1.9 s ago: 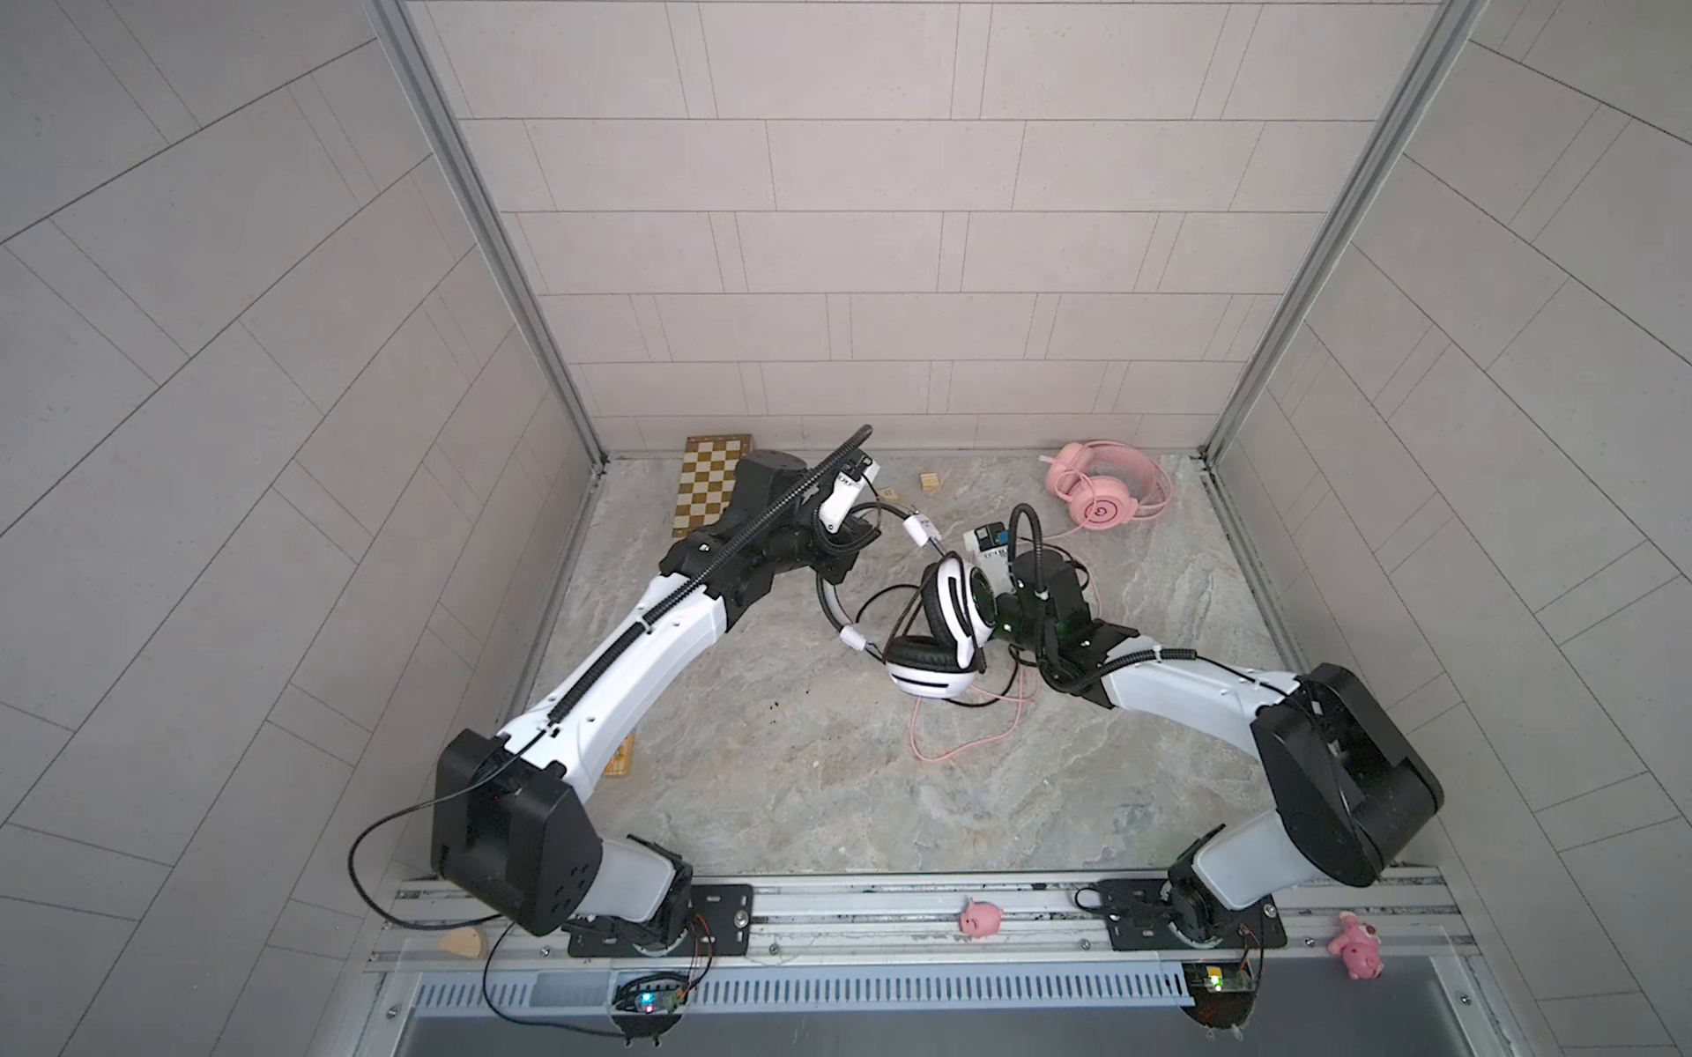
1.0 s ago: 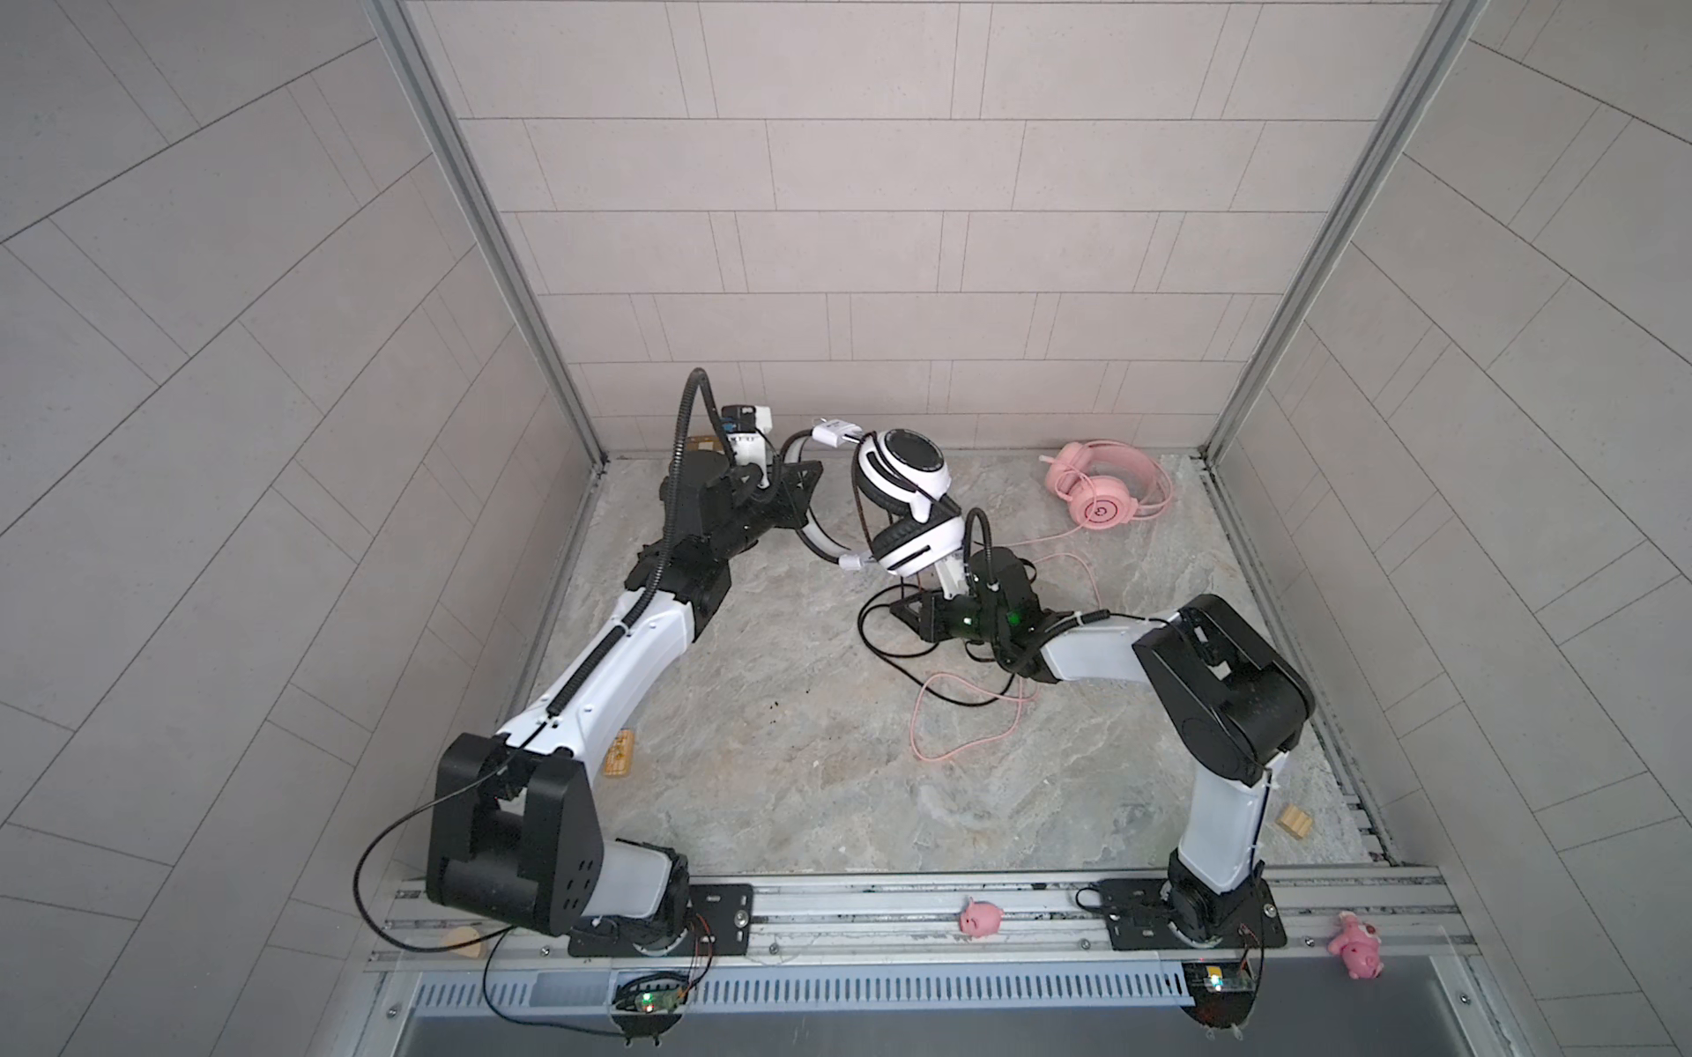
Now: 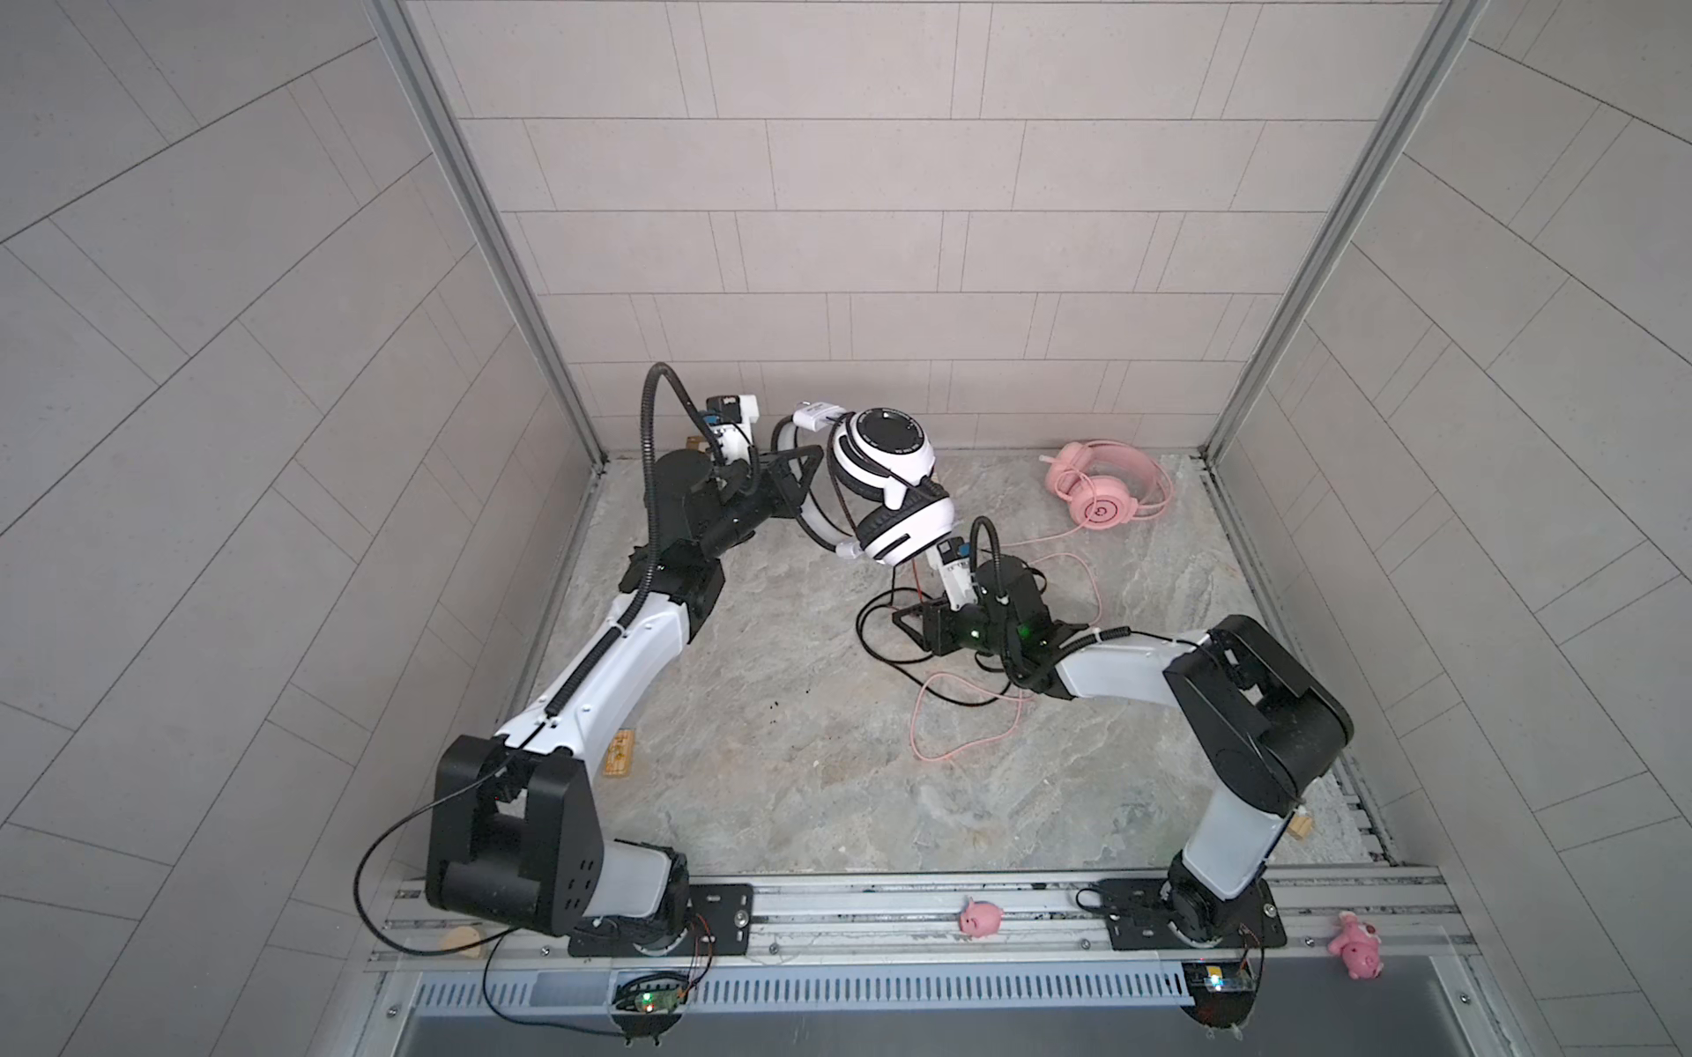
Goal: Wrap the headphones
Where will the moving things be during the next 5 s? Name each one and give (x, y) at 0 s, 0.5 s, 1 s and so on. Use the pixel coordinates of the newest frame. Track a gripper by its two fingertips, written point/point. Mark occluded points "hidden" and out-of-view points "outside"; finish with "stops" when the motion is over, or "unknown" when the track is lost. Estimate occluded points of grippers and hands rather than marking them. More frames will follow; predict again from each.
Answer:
white and black wired headphones: (872, 484) (872, 481) (870, 478) (866, 474) (840, 459) (756, 440) (717, 440) (708, 450) (793, 494) (877, 572) (915, 624)
left gripper: (796, 492)/(796, 473) (796, 489)/(796, 470) (793, 486)/(793, 468) (789, 482)/(789, 464) (757, 477)/(757, 458) (679, 487)/(673, 468) (639, 500)/(631, 482) (625, 513)/(617, 494) (709, 516)/(708, 498) (802, 543)/(811, 528) (846, 568)/(859, 555)
right gripper: (894, 624)/(894, 610) (872, 602)/(872, 592) (846, 597)/(846, 587) (824, 599)/(826, 589) (839, 626)/(844, 618) (865, 664)/(870, 656) (895, 672)/(901, 664) (927, 662)/(935, 654) (957, 602)/(963, 595) (1003, 550)/(1009, 542) (1028, 547)/(1032, 539)

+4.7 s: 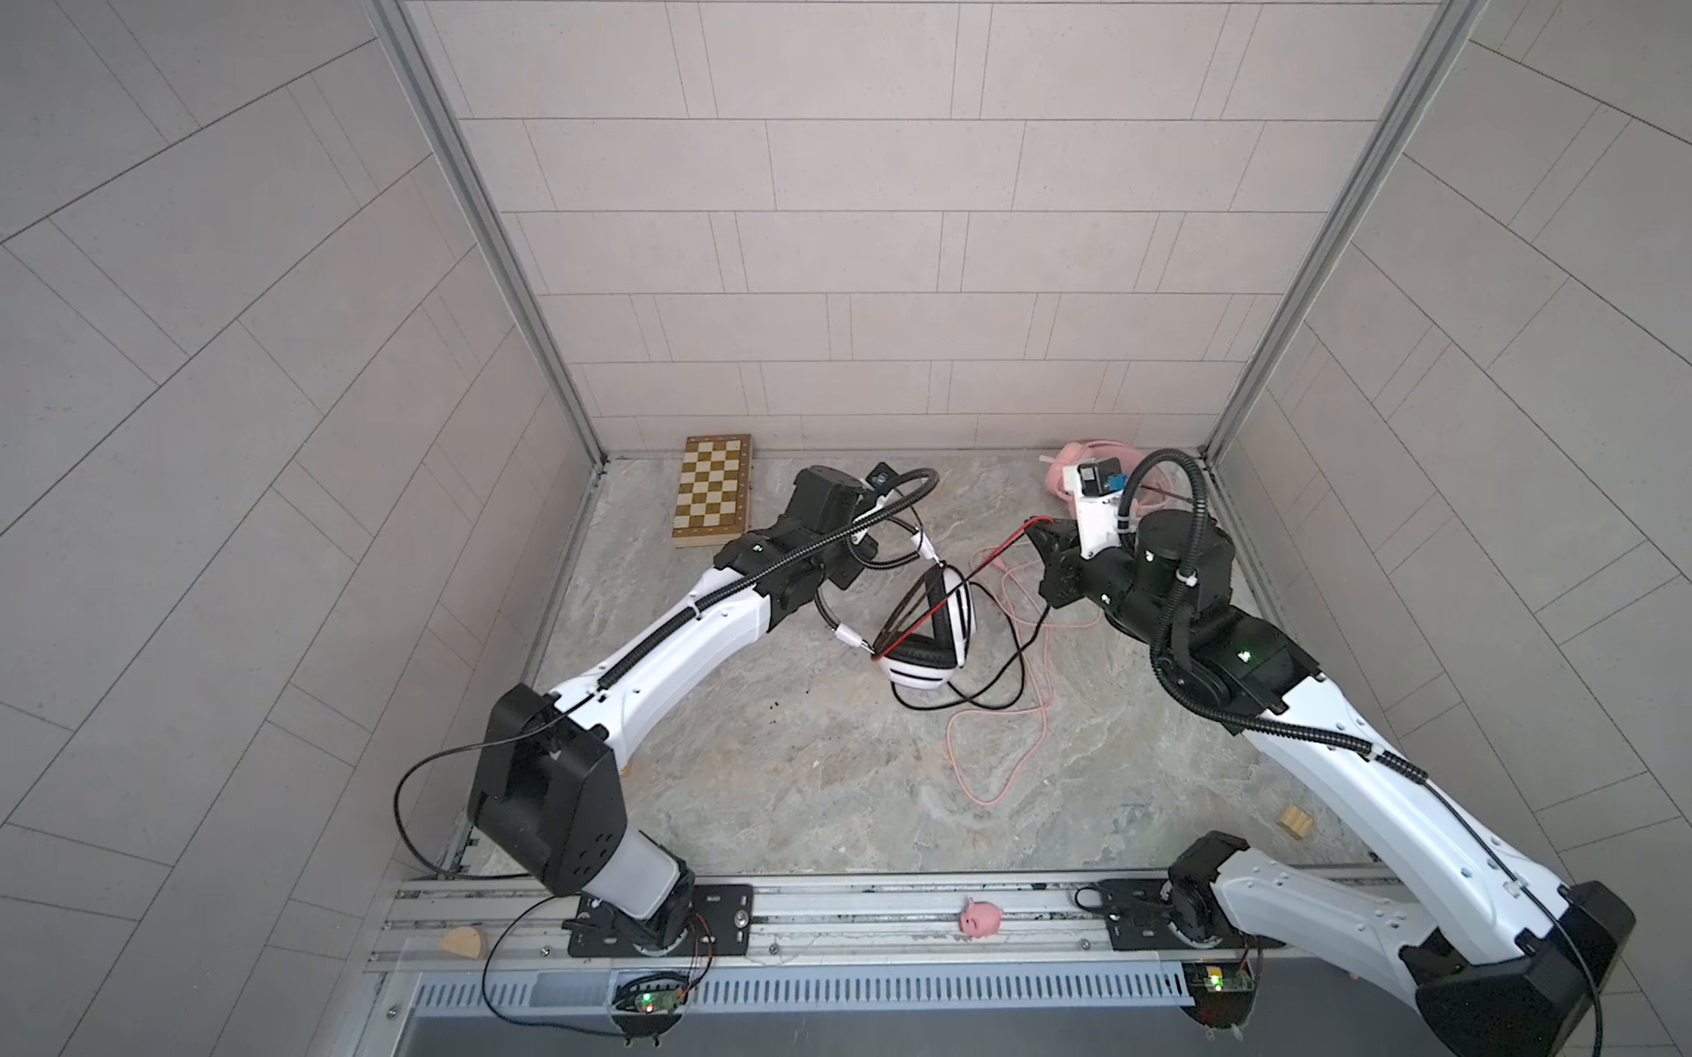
white and black wired headphones: (907, 610) (920, 632) (933, 631) (948, 622) (929, 562) (866, 478) (832, 485) (830, 515) (894, 568) (939, 595) (935, 615)
left gripper: (838, 560)/(851, 547) (851, 573)/(864, 560) (858, 572)/(871, 559) (863, 566)/(873, 552) (839, 530)/(844, 511) (771, 508)/(768, 490) (746, 522)/(741, 504) (759, 534)/(756, 515) (854, 552)/(867, 542) (872, 550)/(886, 539) (867, 562)/(880, 552)
right gripper: (1026, 531)/(1031, 523) (1030, 558)/(1033, 550) (1004, 599)/(1006, 589) (993, 627)/(995, 617) (968, 642)/(971, 632) (892, 643)/(897, 635) (877, 652)/(883, 644) (883, 658)/(888, 650) (939, 645)/(944, 637) (989, 626)/(994, 618) (993, 590)/(998, 582)

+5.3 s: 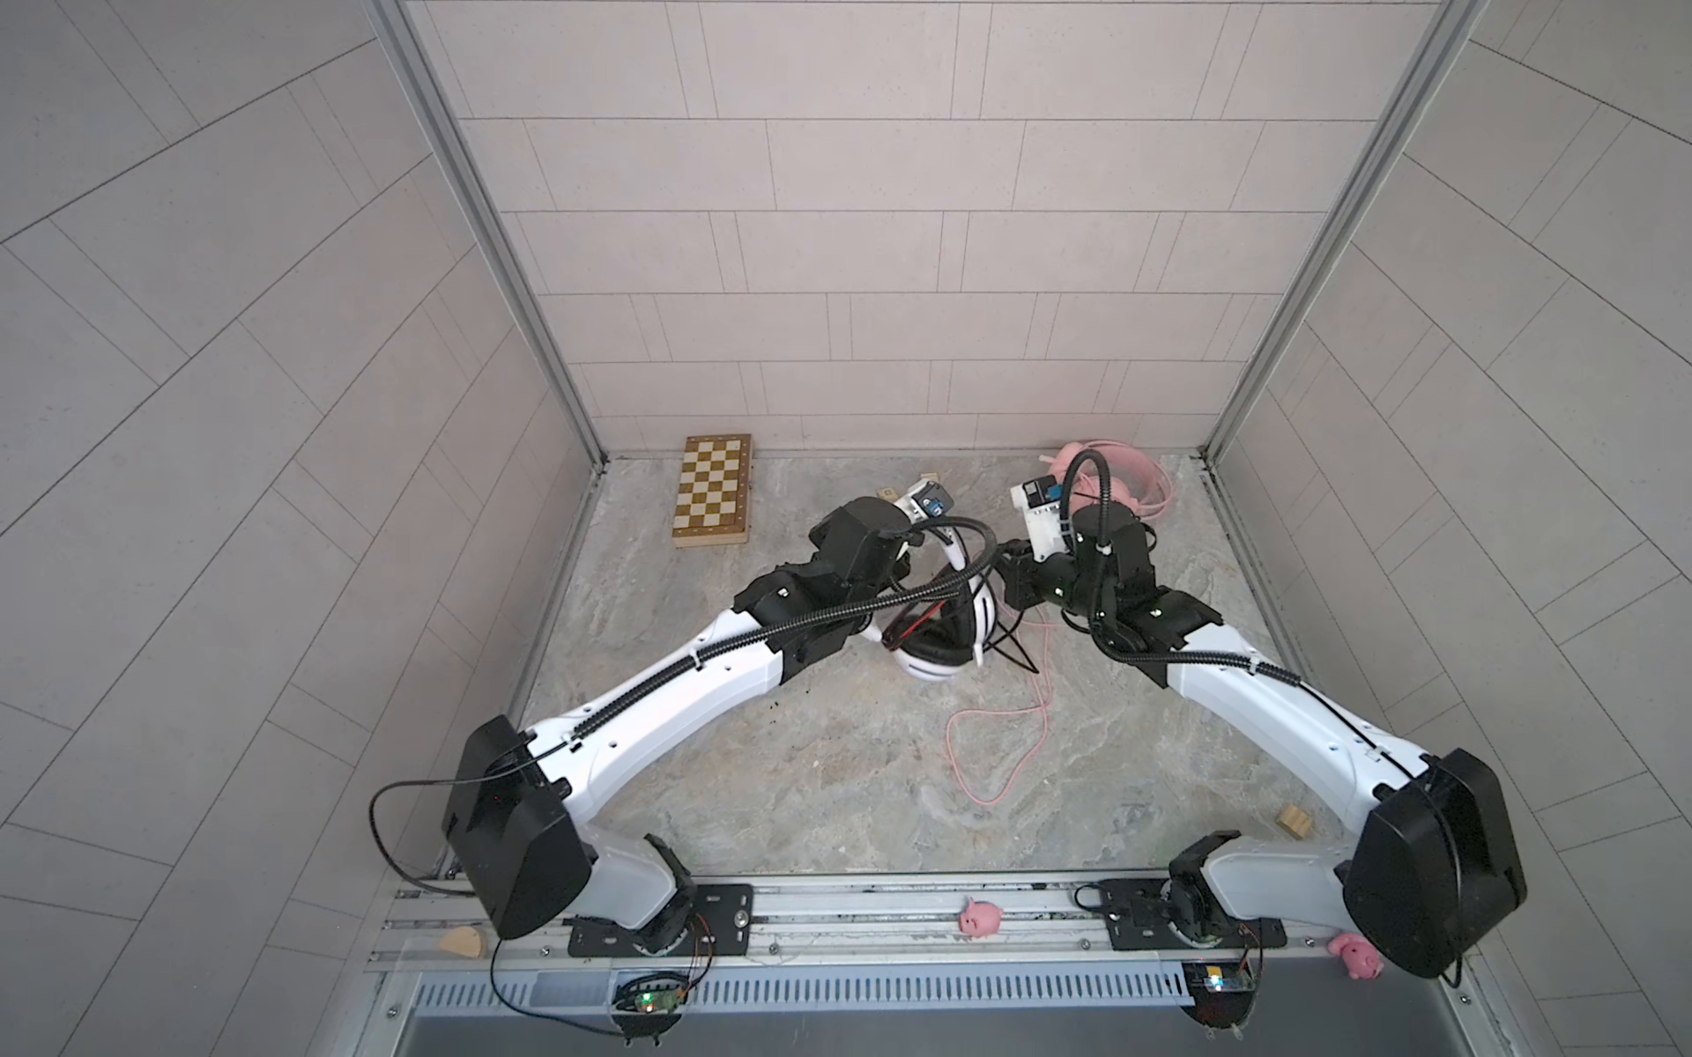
white and black wired headphones: (931, 613) (920, 661) (915, 618) (904, 587) (880, 542) (865, 530) (807, 486) (757, 466) (721, 481) (783, 511) (867, 544)
left gripper: (862, 565)/(875, 555) (856, 597)/(870, 584) (833, 565)/(846, 550) (812, 544)/(820, 526) (772, 521)/(777, 502) (758, 518)/(761, 499) (704, 506)/(702, 488) (664, 505)/(658, 487) (644, 520)/(638, 502) (709, 532)/(706, 514) (791, 543)/(793, 525)
right gripper: (991, 555)/(997, 547) (986, 534)/(991, 526) (960, 565)/(962, 555) (944, 597)/(944, 587) (896, 645)/(899, 634) (898, 661)/(901, 651) (915, 672)/(920, 664) (929, 670)/(935, 662) (939, 647)/(945, 639) (969, 572)/(974, 564) (1017, 489)/(1023, 481)

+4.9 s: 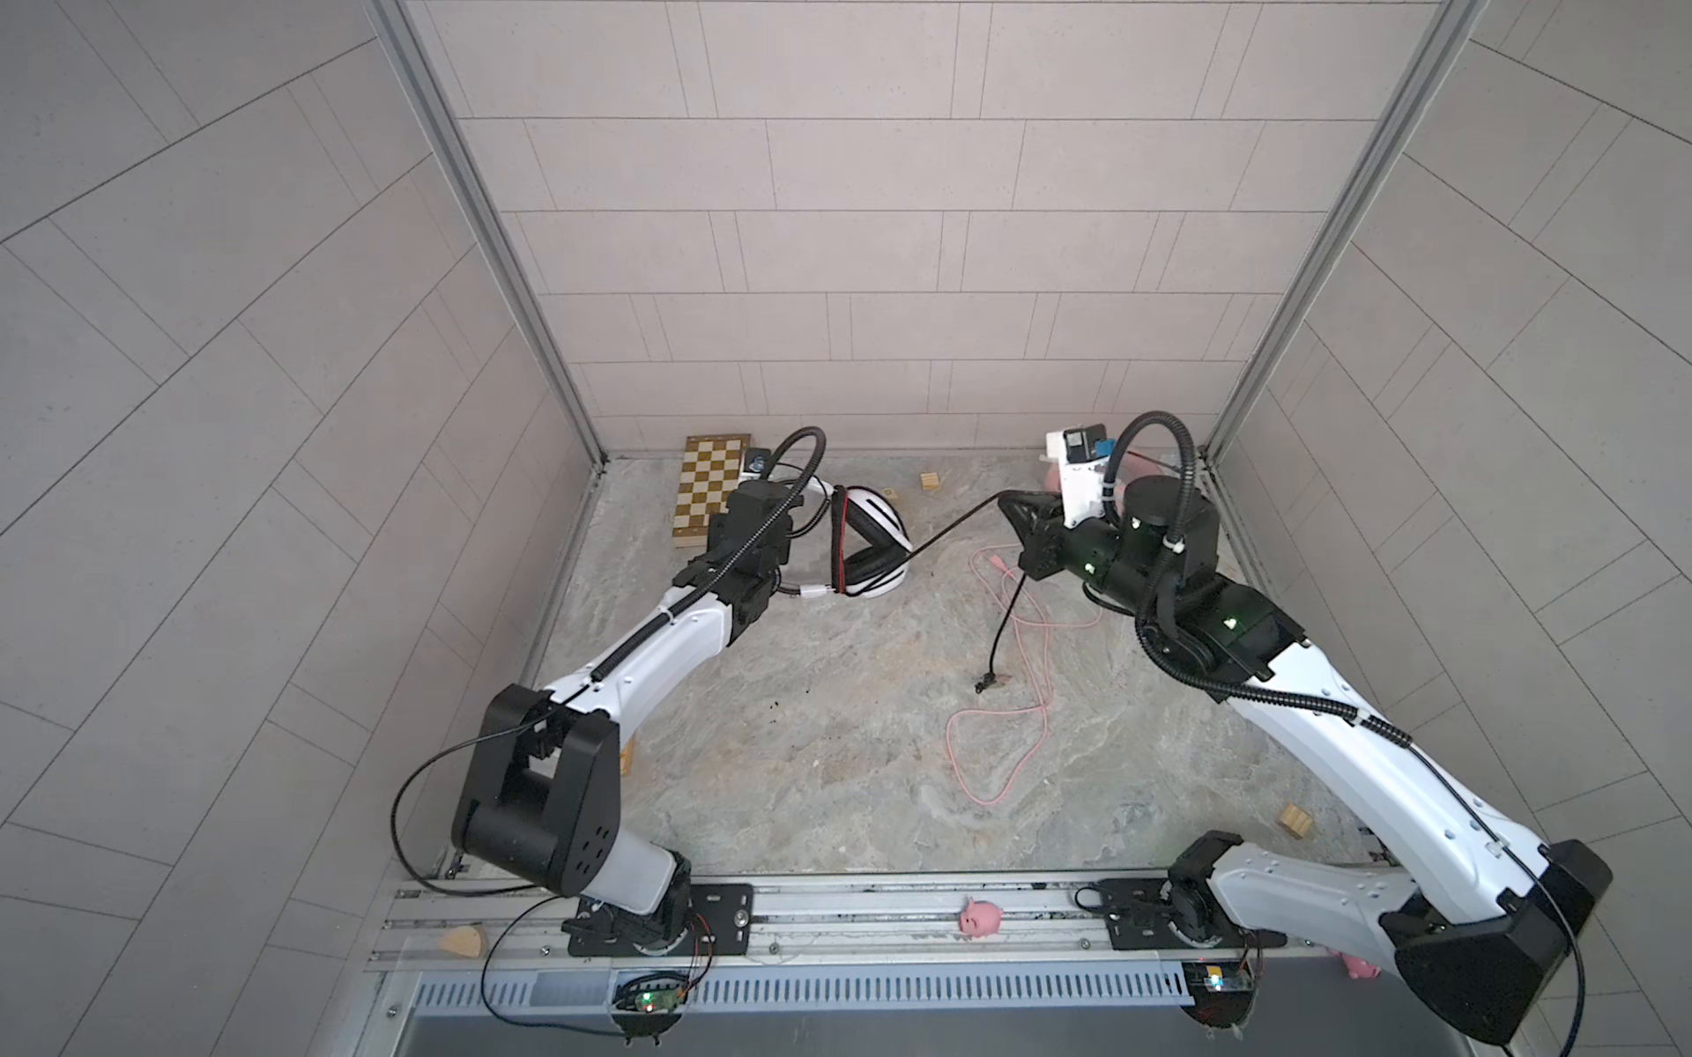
white and black wired headphones: (851, 539) (904, 572) (944, 609) (953, 612) (947, 597) (941, 582) (933, 572) (923, 561) (913, 546) (909, 542) (904, 533)
left gripper: (777, 542)/(777, 523) (825, 554)/(830, 536) (860, 569)/(870, 552) (868, 566)/(877, 550) (860, 554)/(868, 536) (852, 541)/(858, 523) (843, 531)/(849, 513) (832, 522)/(837, 503) (820, 513)/(825, 495) stops
right gripper: (997, 502)/(1002, 494) (1033, 484)/(1038, 477) (1035, 490)/(1041, 482) (1013, 505)/(1018, 497) (979, 524)/(983, 514) (944, 542)/(947, 532) (931, 562)/(933, 551) (949, 584)/(951, 573) (961, 618)/(963, 607) (936, 633)/(939, 623) (911, 609)/(915, 600)

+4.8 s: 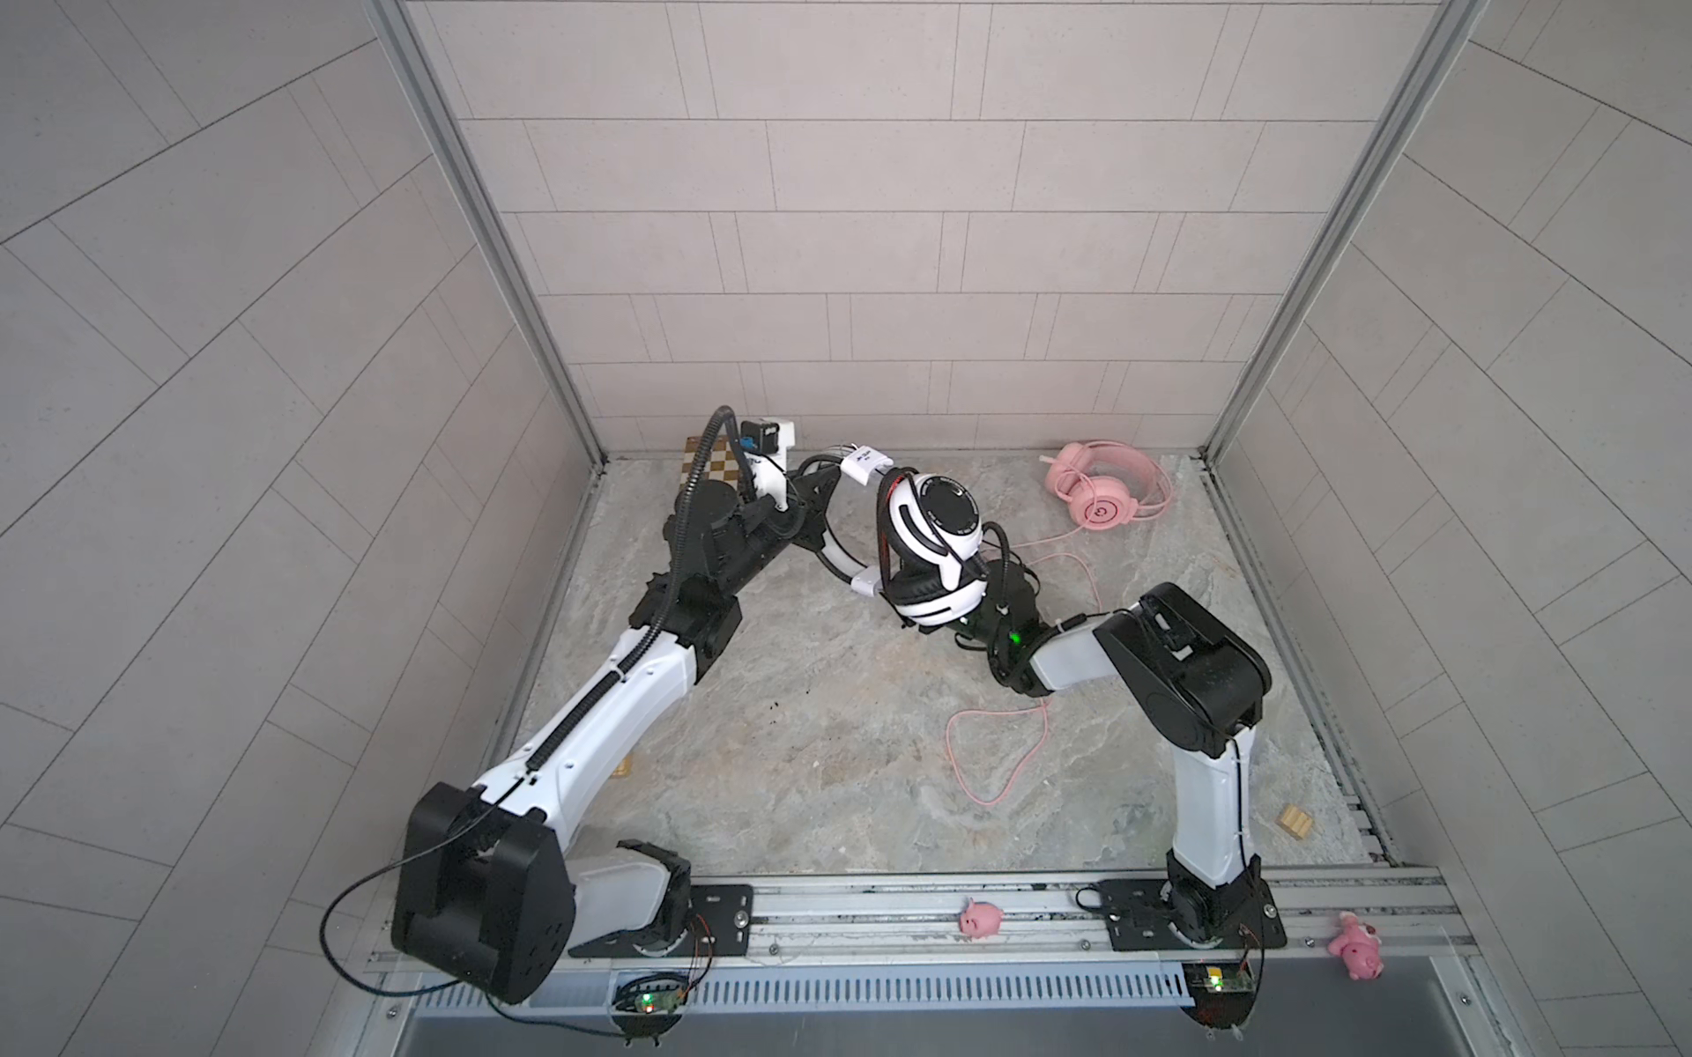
white and black wired headphones: (909, 542) (896, 521) (837, 481) (820, 478) (813, 483) (806, 489) (797, 488) (788, 486) (816, 508) (888, 565) (928, 625)
left gripper: (817, 510)/(822, 492) (801, 502)/(804, 484) (739, 511)/(735, 492) (723, 516)/(718, 497) (719, 519)/(713, 501) (714, 523)/(709, 505) (707, 525)/(702, 506) (701, 526)/(695, 507) (733, 530)/(732, 511) (804, 550)/(809, 531) (850, 580)/(860, 564)
right gripper: (933, 616)/(936, 605) (878, 600)/(883, 592) (865, 670)/(870, 662) (848, 681)/(854, 673) (831, 678)/(837, 670) (814, 674)/(820, 666) (849, 683)/(854, 675) (883, 692)/(888, 684) (919, 670)/(927, 662) (968, 587)/(976, 579) (1021, 534)/(1026, 526)

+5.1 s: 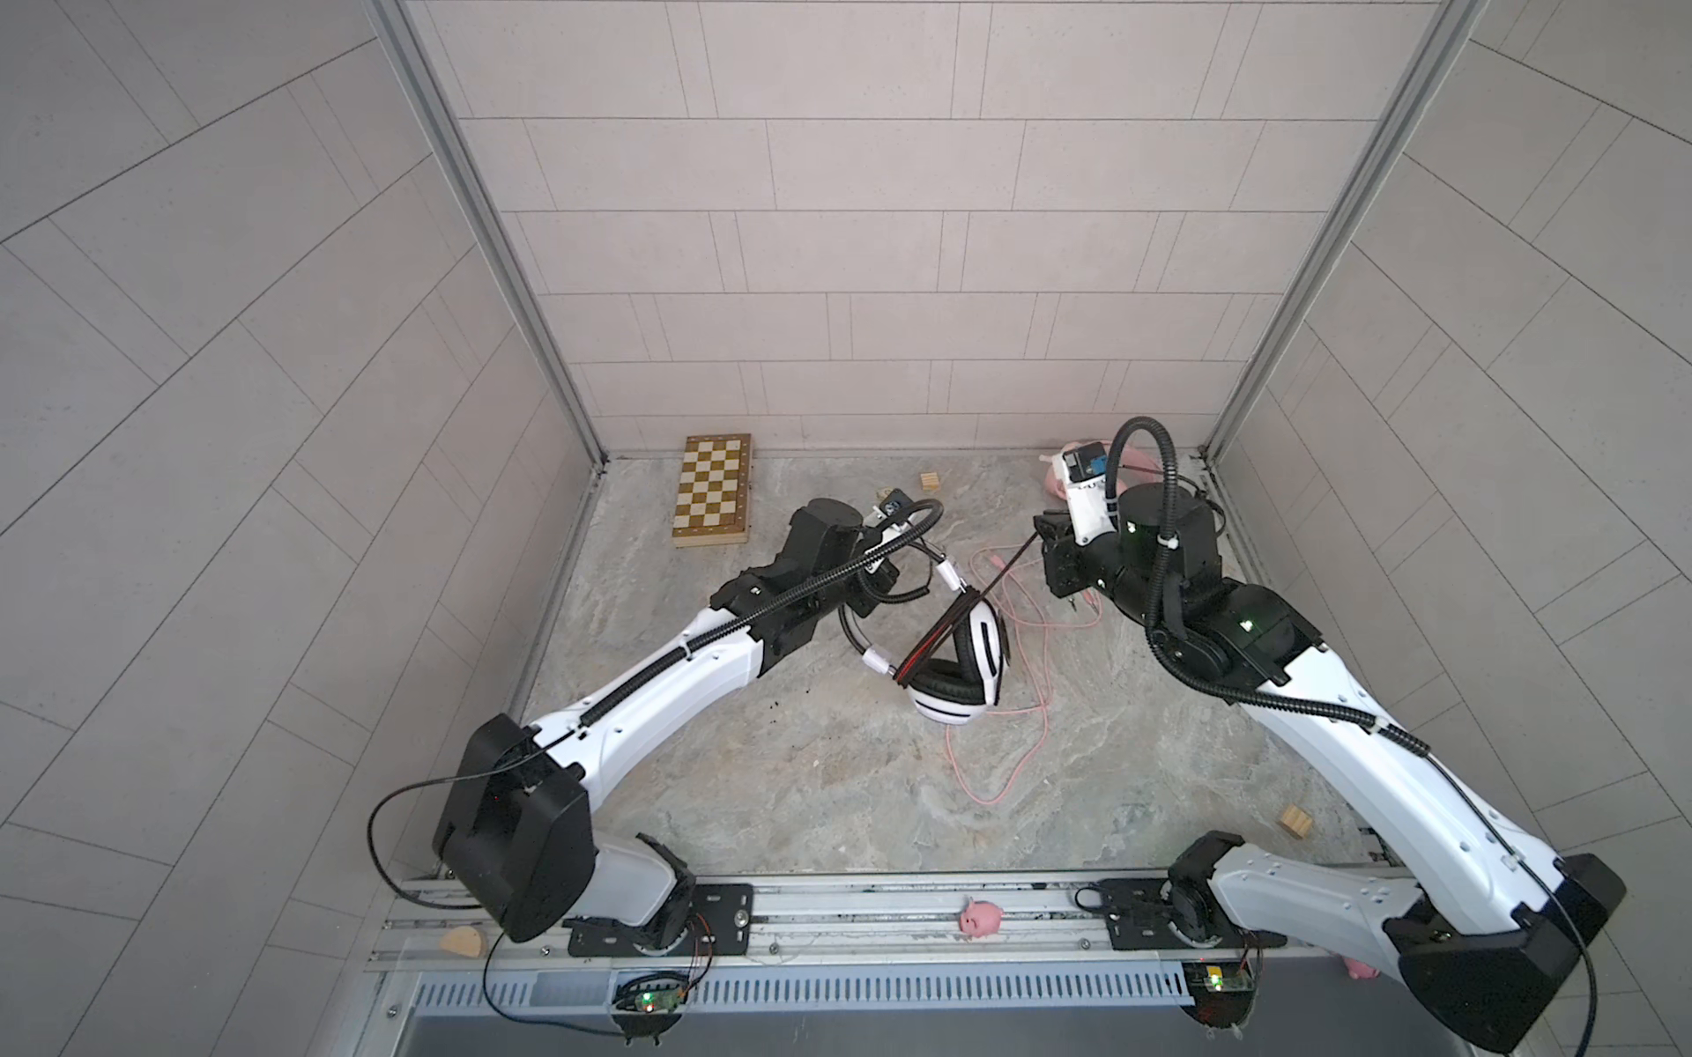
white and black wired headphones: (936, 637) (941, 628) (928, 610) (916, 593) (907, 568) (893, 562) (865, 574) (832, 597) (805, 606) (750, 588) (709, 597)
left gripper: (859, 587)/(870, 571) (857, 579)/(868, 563) (840, 567)/(849, 551) (825, 556)/(832, 539) (811, 545)/(817, 527) (798, 549)/(802, 530) (771, 577)/(772, 559) (737, 613)/(736, 595) (713, 631)/(710, 612) (674, 628)/(668, 610) (645, 639)/(637, 624)
right gripper: (1031, 523)/(1036, 515) (995, 544)/(999, 535) (971, 555)/(973, 545) (969, 572)/(971, 560) (972, 603)/(975, 586) (985, 634)/(985, 622) (993, 646)/(994, 636) stops

